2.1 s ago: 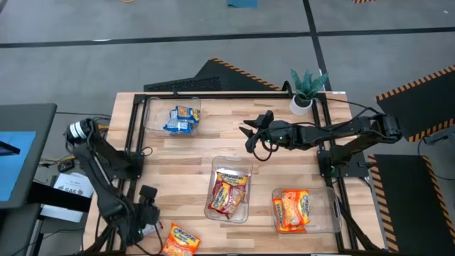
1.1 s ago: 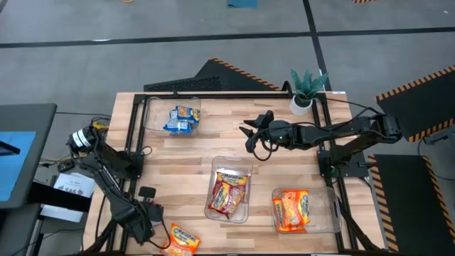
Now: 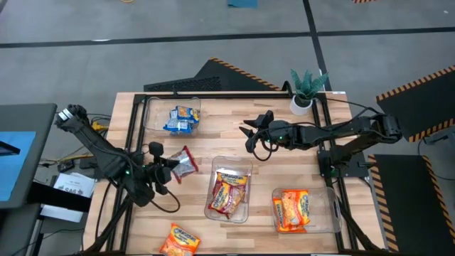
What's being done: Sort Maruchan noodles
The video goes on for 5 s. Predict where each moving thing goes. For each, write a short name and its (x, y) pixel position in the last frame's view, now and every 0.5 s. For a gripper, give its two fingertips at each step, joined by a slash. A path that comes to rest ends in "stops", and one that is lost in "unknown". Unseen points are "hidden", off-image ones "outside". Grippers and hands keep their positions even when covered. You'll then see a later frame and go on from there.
dark red ramen packet: (182, 164) (195, 171) (197, 169) (197, 169) (197, 169) (200, 171) (196, 164) (198, 156) (212, 168) (230, 183) (236, 187)
robot's left gripper: (180, 162)/(180, 163) (194, 171)/(194, 171) (196, 171)/(195, 175) (199, 162)/(197, 173) (199, 161)/(197, 172) (204, 164)/(202, 174) (200, 162)/(200, 162) (200, 155)/(200, 155) (211, 166)/(211, 166) (235, 180)/(235, 181) (225, 166)/(222, 178)

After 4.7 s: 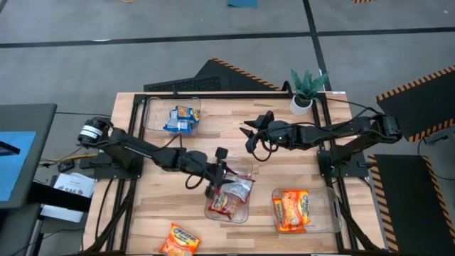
orange ramen packet: (180, 243) (180, 243) (180, 243) (180, 243) (180, 243) (180, 243) (179, 244) (182, 235) (183, 215) (184, 193) (184, 184)
robot's left gripper: (238, 175)/(236, 181) (212, 172)/(207, 184) (174, 225)/(164, 235) (176, 240)/(171, 246) (176, 242)/(176, 242) (176, 241)/(176, 241) (175, 249)/(175, 249) (179, 238)/(179, 238) (182, 185)/(182, 185) (185, 172)/(185, 172) (178, 177)/(178, 183)

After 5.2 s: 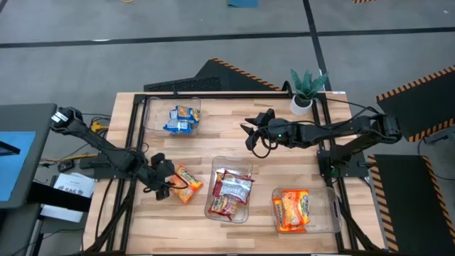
orange ramen packet: (184, 184) (184, 184) (178, 175) (189, 151) (200, 127) (203, 120) (206, 112) (252, 154) (299, 195) (320, 202) (321, 204)
robot's left gripper: (175, 175)/(176, 184) (173, 174)/(176, 186) (172, 173)/(172, 173) (175, 142)/(175, 142) (189, 127)/(189, 127) (191, 128)/(191, 128) (183, 122)/(187, 131) (183, 138)/(184, 148) (186, 143)/(187, 153) stops
robot's right gripper: (240, 125)/(245, 119) (240, 125)/(245, 119) (240, 125)/(245, 119) (233, 131)/(236, 124) (213, 135)/(214, 129) (205, 130)/(206, 125) (212, 118)/(212, 118) (254, 141)/(254, 140) (303, 192)/(303, 192) (333, 205)/(334, 205) (327, 203)/(330, 202)

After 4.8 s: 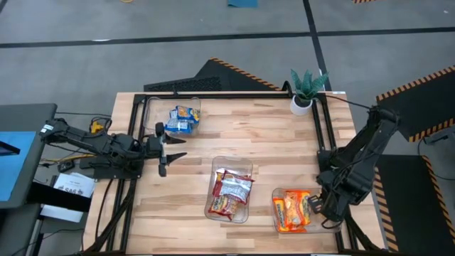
orange ramen packet: (323, 205) (318, 203) (317, 203) (315, 204) (314, 209) stops
robot's left gripper: (186, 141)/(187, 152) (186, 141)/(187, 152) (186, 141)/(187, 152) (186, 141)/(187, 152) (186, 141)/(187, 152) (186, 141)/(187, 152) (184, 138)/(186, 148) (183, 151)/(183, 151) (182, 154)/(182, 154) stops
robot's right gripper: (330, 206)/(332, 205) (325, 201)/(328, 200) (318, 199)/(320, 198) (316, 198)/(320, 197) (303, 183)/(309, 179) (295, 154)/(301, 150) (284, 148)/(290, 143) (289, 140)/(290, 140) (283, 143)/(283, 143) (273, 138)/(273, 138) (279, 143)/(279, 143)

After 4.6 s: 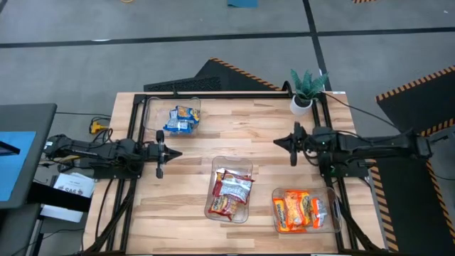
robot's right gripper: (273, 141)/(273, 141) (280, 144)/(280, 144) (284, 154)/(284, 153) stops

